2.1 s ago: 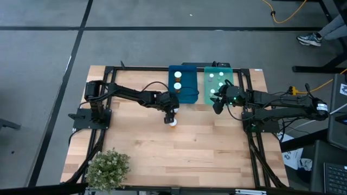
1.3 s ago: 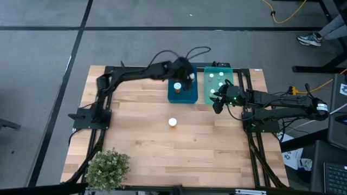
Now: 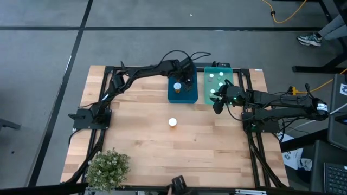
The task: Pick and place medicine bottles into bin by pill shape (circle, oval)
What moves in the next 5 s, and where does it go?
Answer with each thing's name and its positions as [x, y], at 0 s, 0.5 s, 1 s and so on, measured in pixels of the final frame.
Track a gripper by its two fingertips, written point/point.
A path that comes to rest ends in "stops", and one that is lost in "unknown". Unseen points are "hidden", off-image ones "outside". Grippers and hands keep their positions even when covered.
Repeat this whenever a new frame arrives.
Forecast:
amber bottle with white cap: [172, 123] [172, 123] [172, 123] [173, 123] [175, 123] [181, 111] [188, 93] [186, 94] stops
robot's left gripper: [187, 77]/[190, 85] [169, 92]/[170, 101] [163, 110]/[163, 119] [167, 120]/[167, 129] [175, 119]/[175, 128] [182, 113]/[182, 119] [189, 87]/[190, 93] [187, 92]/[188, 97] [186, 90]/[188, 98] [182, 86]/[184, 95] [156, 82]/[159, 93]

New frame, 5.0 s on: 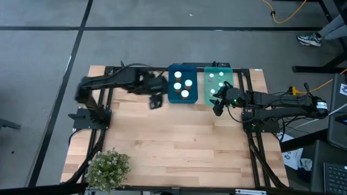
robot's left gripper: [156, 82]/[159, 93] [138, 91]/[142, 99] [139, 95]/[144, 102] [140, 98]/[143, 105] [138, 96]/[141, 103] stops
robot's right gripper: [210, 100]/[213, 96] [210, 102]/[213, 97] [210, 102]/[213, 97] [208, 100]/[211, 96] [208, 100]/[211, 95] [208, 101]/[211, 96] [217, 94]/[220, 89] [220, 95]/[223, 91] [219, 99]/[221, 94] stops

